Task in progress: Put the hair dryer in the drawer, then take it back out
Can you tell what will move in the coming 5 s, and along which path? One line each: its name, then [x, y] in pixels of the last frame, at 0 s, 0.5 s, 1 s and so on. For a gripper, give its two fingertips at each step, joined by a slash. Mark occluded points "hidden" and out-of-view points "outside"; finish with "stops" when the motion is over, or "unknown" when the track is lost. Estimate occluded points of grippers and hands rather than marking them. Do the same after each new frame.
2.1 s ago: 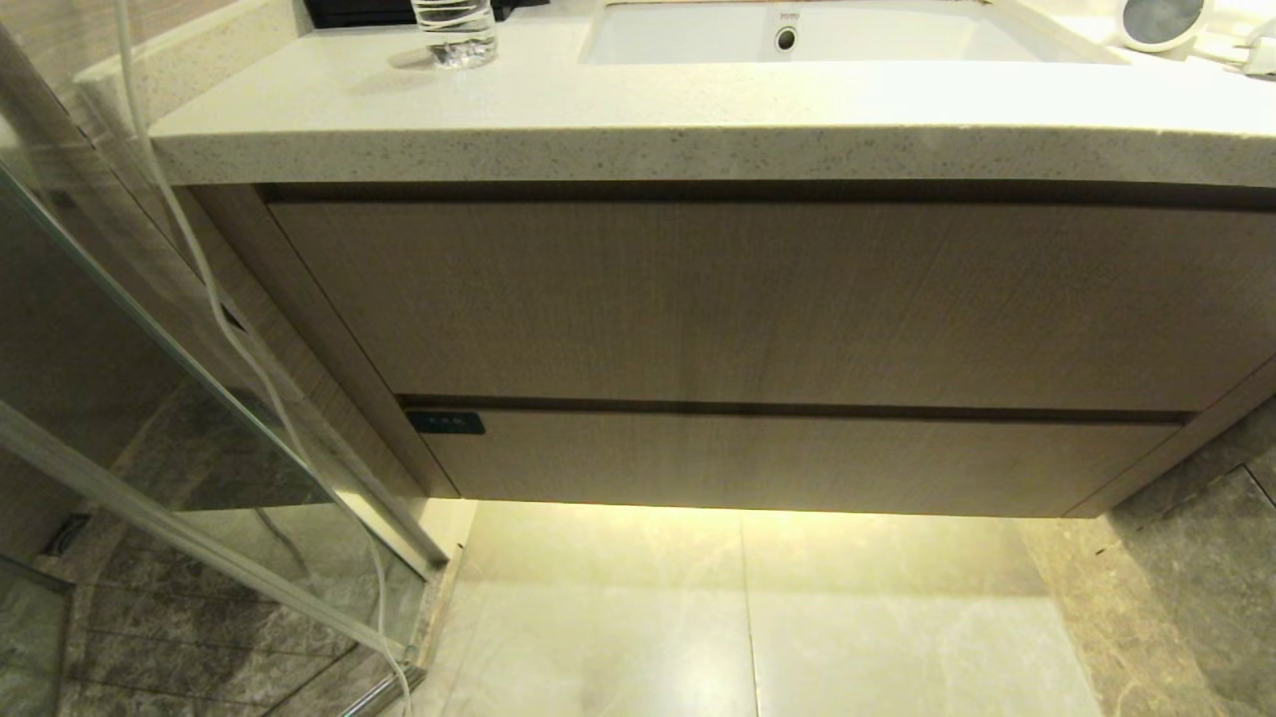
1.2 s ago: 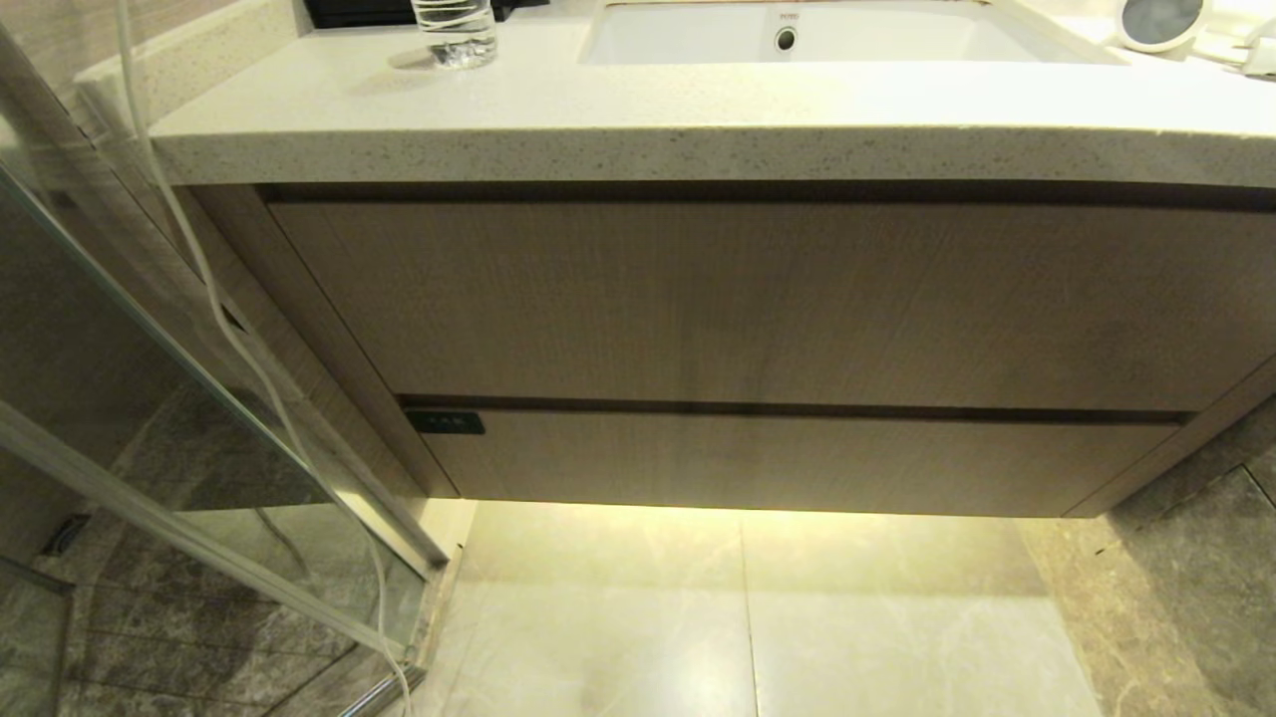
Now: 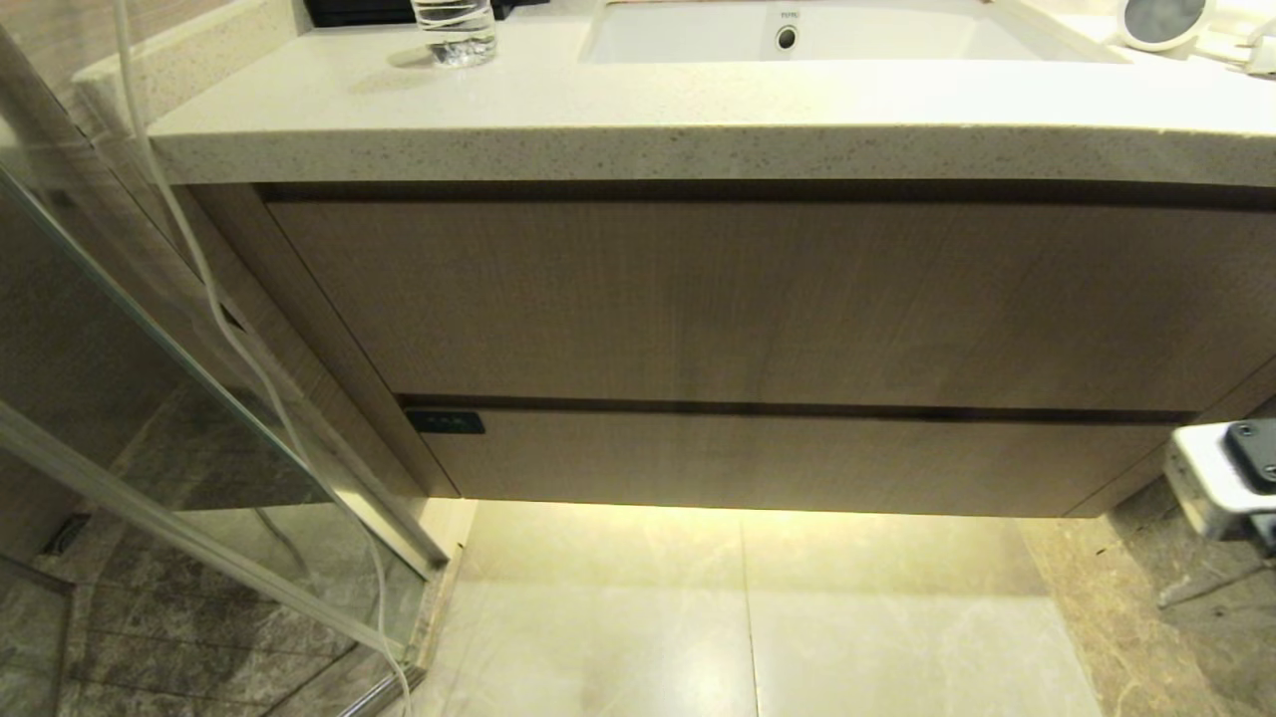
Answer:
robot's right gripper: [1166, 614]/[1163, 609] [957, 510]/[956, 507] [899, 520]/[899, 517] [839, 498]/[837, 474] [813, 497]/[816, 431] [807, 491]/[813, 412] [796, 489]/[805, 409] [793, 471]/[806, 394] [799, 466]/[814, 390] [797, 475]/[812, 401] [803, 522]/[812, 443]

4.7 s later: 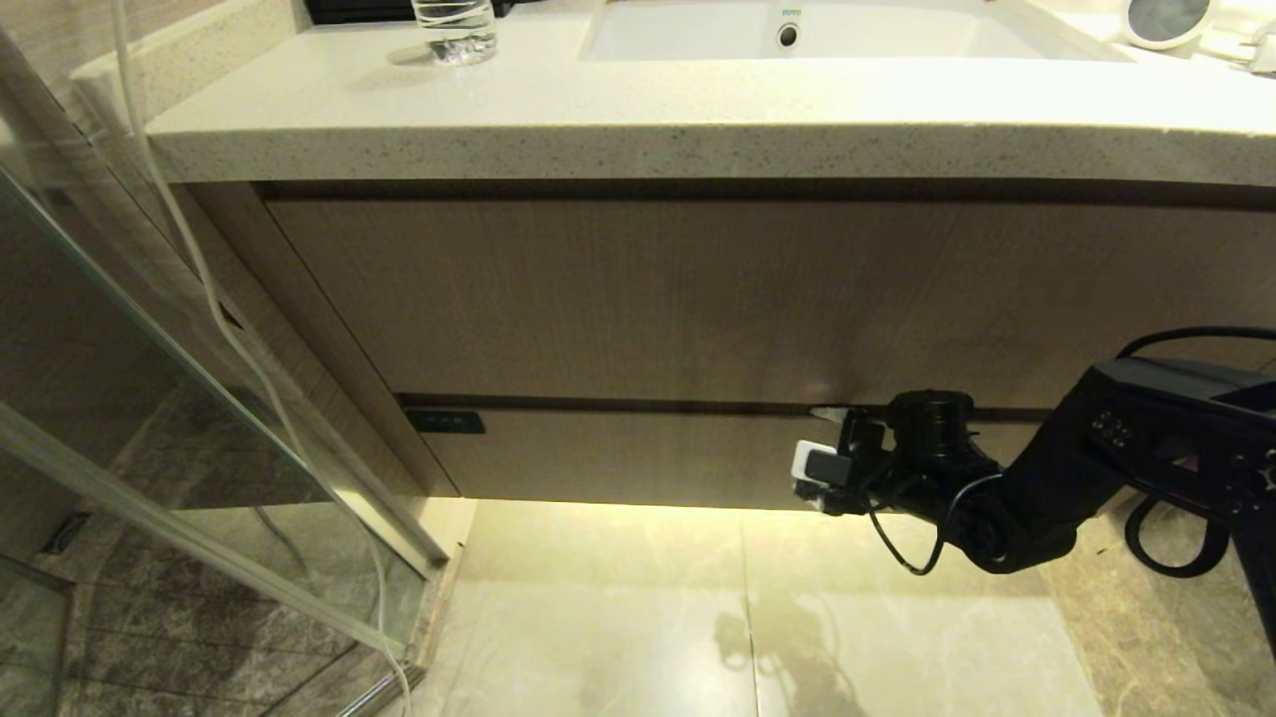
wooden drawer: [774, 460] [779, 486] [790, 528] [795, 547] [795, 561] [795, 575] [795, 591] stops
robot's right gripper: [796, 490]/[810, 415] [820, 557]/[822, 473] [871, 591]/[861, 495] [1007, 619]/[987, 503] [1234, 459]/[1240, 439] outside outside outside outside outside outside

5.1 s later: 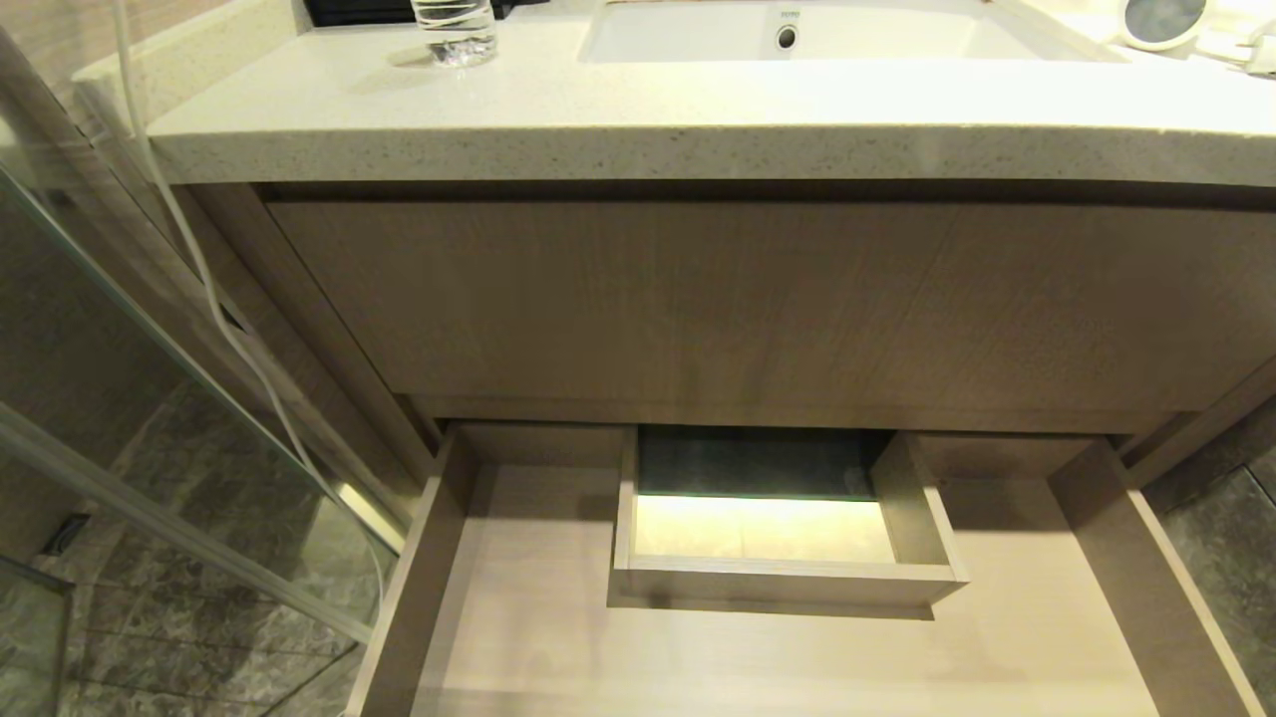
wooden drawer: [795, 596] [795, 596] [795, 596] [795, 596] [795, 596] [795, 596] [795, 596] [794, 597] [789, 602] [781, 607] [774, 615]
white hair dryer: [1204, 24] [1204, 24] [1204, 24] [1204, 24] [1204, 24] [1204, 24] [1204, 24] [1201, 28] [1186, 52] [1166, 97] [1130, 161]

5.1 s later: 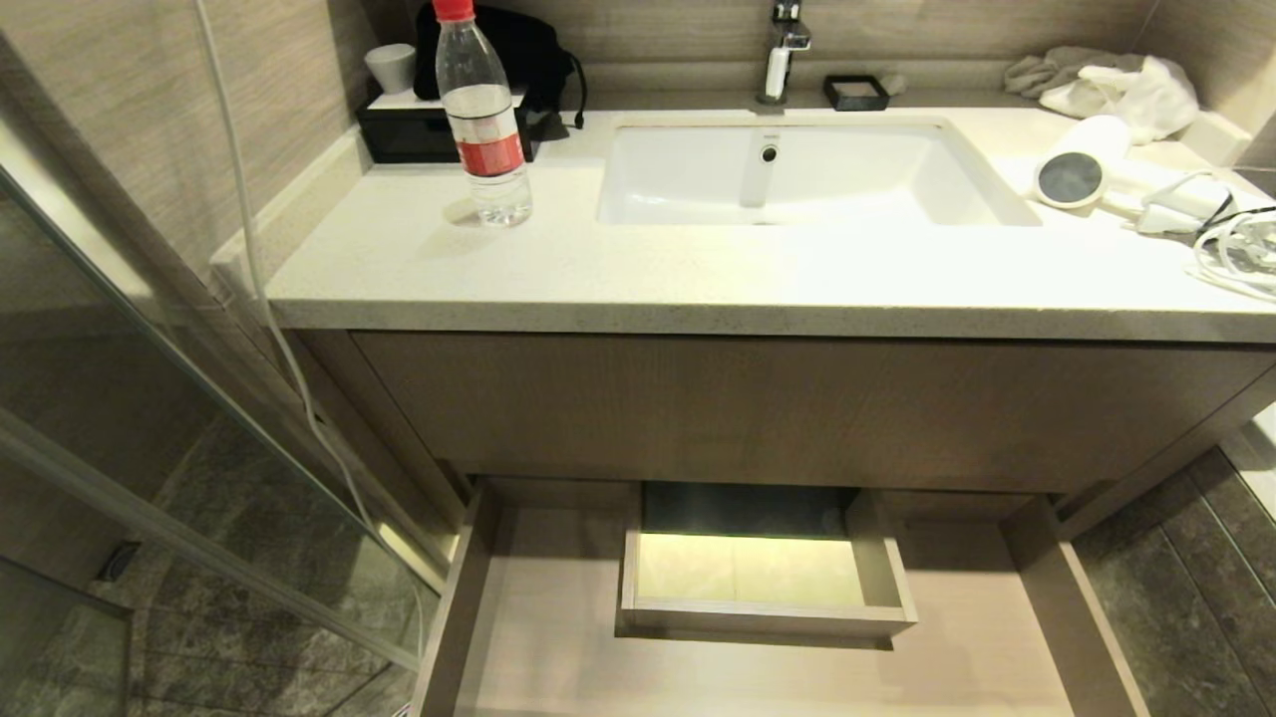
wooden drawer: [772, 617] [761, 628] [756, 633] [754, 635] [754, 635] [758, 649] [765, 670] [770, 684] stops
white hair dryer: [1119, 179] [1082, 235] [1059, 268] [1053, 277] [1053, 277] [1075, 299] [1111, 337] [1147, 375] [1154, 382] stops
robot's right gripper: outside outside outside outside outside outside outside outside outside [1158, 517]/[1160, 515] outside

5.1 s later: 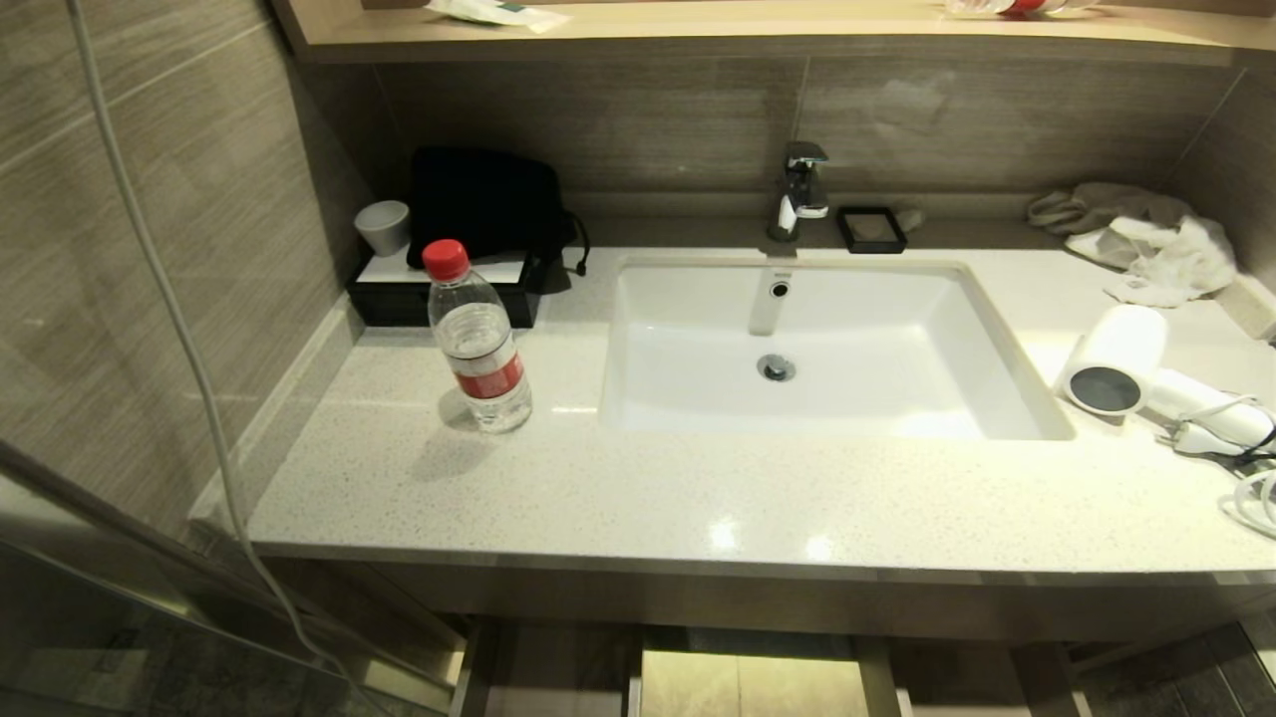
white hair dryer: [1154, 382] [1154, 382] [1154, 382] [1154, 382] [1154, 382] [1154, 382] [1154, 382] [1153, 382] [1152, 382] [1157, 376] [1179, 356]
robot's right gripper: outside outside outside outside [1207, 380]/[1259, 328] [1227, 404]/[1261, 330] [1206, 422]/[1236, 346] [1165, 416]/[1193, 341] [1135, 411]/[1163, 337] [1140, 392]/[1155, 355] [1161, 369]/[1173, 343]

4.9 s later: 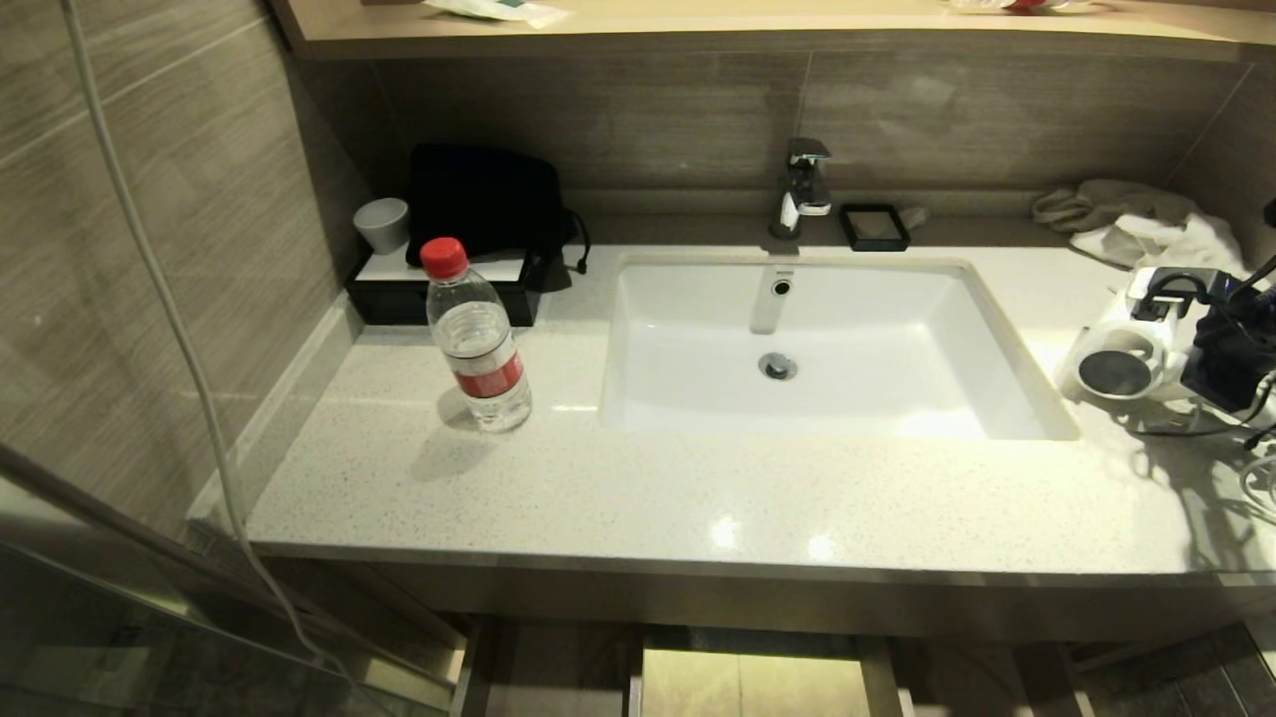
wooden drawer: [772, 687] [772, 687] [772, 687] [772, 687] [772, 687] [769, 681] [764, 668] [762, 655] [759, 652] stops
white hair dryer: [1166, 366] [1213, 325] [1242, 332] [1270, 342] [1274, 332] [1274, 319] [1274, 325] [1274, 341] [1272, 352] [1272, 363] [1272, 364]
robot's right gripper: [1152, 377]/[1163, 352] [1193, 345]/[1211, 318] [1261, 359]/outside outside outside outside outside outside outside outside outside

